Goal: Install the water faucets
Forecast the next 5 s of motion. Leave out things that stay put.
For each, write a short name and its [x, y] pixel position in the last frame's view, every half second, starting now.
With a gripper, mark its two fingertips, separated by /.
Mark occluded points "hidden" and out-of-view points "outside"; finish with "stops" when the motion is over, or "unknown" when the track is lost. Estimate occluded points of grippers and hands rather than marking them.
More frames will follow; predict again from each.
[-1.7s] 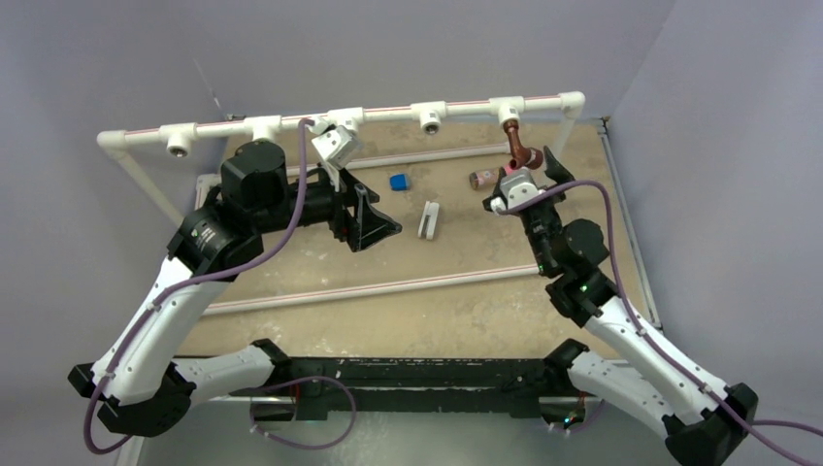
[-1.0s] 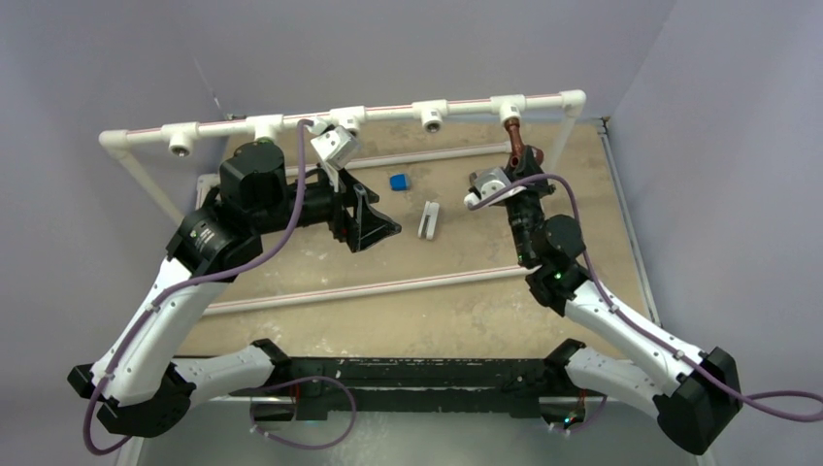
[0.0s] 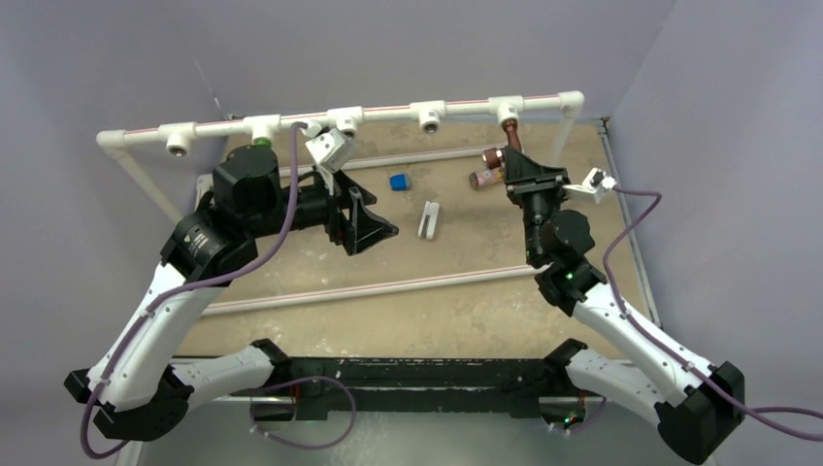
robot's right gripper: [505, 150]/[507, 153] [505, 147]/[500, 156] [504, 157]/[495, 176] [489, 184]/[507, 195] [491, 189]/[534, 179] [514, 169]/[558, 148] [504, 165]/[538, 136] [501, 160]/[520, 138] [507, 157]/[508, 156] [499, 154]/[507, 154] [505, 152]/[507, 156]

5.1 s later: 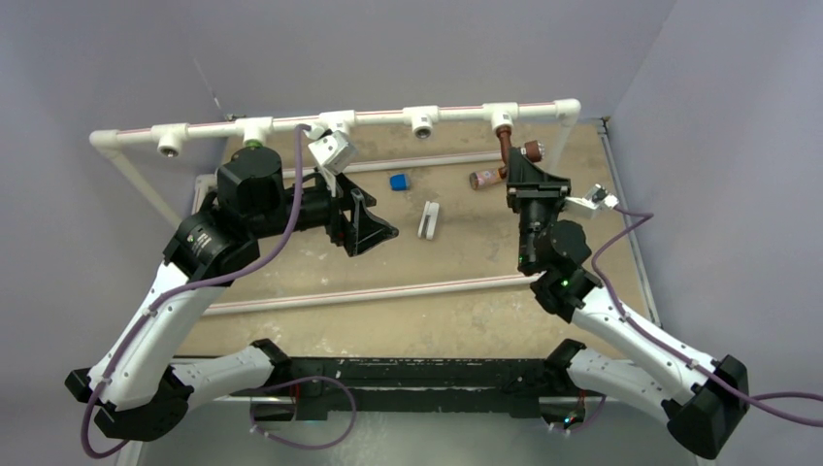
robot's right gripper: [506, 151]/[506, 156] [495, 154]/[490, 164] [488, 173]/[486, 189] [495, 191]/[521, 197] [508, 204]/[548, 179] [514, 175]/[542, 149] [504, 168]/[525, 145] [507, 160]/[509, 157] [500, 163]/[509, 159] [498, 159]/[511, 160] [490, 165]/[491, 166]

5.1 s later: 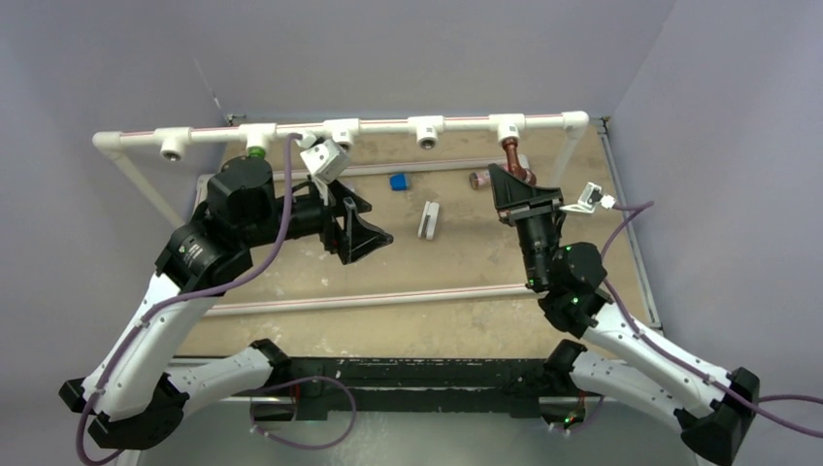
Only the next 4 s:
robot's right gripper: [492, 165]/[494, 168] [502, 167]/[526, 170] [485, 177]/[529, 160] [507, 165]/[519, 160] [505, 164]/[519, 161] [497, 161]/[519, 158] [486, 162]/[533, 154] [533, 147]/[586, 150] [518, 206]/[555, 218]

